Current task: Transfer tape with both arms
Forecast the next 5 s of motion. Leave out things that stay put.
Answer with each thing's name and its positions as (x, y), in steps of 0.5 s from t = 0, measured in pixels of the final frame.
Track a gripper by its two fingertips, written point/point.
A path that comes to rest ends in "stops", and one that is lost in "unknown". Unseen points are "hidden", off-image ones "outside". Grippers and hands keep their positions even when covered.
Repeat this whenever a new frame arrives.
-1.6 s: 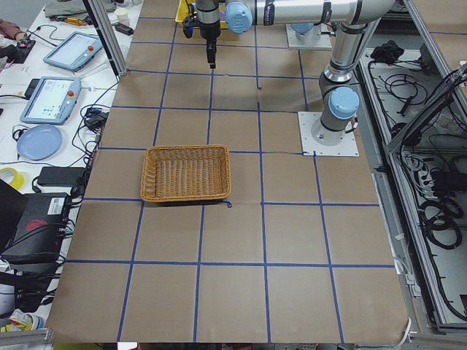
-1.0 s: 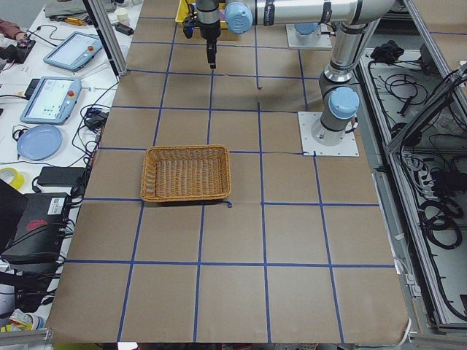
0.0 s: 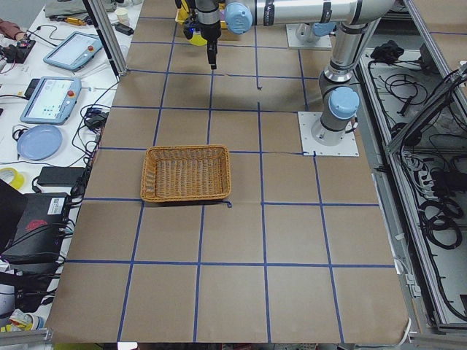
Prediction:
yellow tape roll: (198, 36) (197, 53) (195, 65) (192, 66) stops
right gripper: (214, 69)/(212, 66) (213, 70)/(212, 66) (213, 71)/(212, 67) (213, 71)/(212, 67) (213, 71)/(212, 67) (210, 68)/(209, 64) (207, 65)/(206, 61) (201, 64)/(201, 61) (193, 67)/(193, 63) (185, 69)/(185, 65) (182, 76)/(183, 71)
left gripper: (198, 34)/(198, 31) (197, 50)/(196, 46) (195, 62)/(194, 58) (191, 63)/(189, 59) (187, 65)/(185, 60) outside outside outside outside outside outside

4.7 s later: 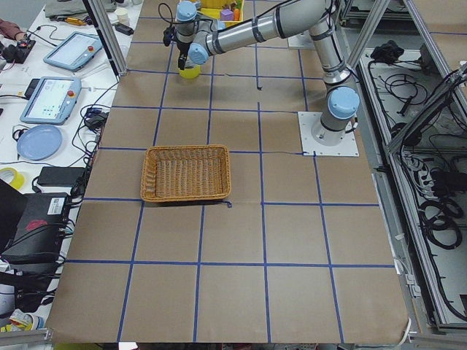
yellow tape roll: (189, 68) (189, 68) (188, 71) (185, 78) (184, 90) (186, 118) (188, 146) (189, 169) (190, 179) stops
right gripper: (181, 70)/(182, 66) (184, 80)/(184, 74) (183, 86)/(184, 80) (181, 89)/(182, 84) (179, 99)/(180, 95) (179, 128)/(181, 124) (180, 157)/(182, 154) (181, 179)/(184, 174) (182, 167)/(184, 161) (182, 131)/(184, 125) (192, 102)/(192, 97)

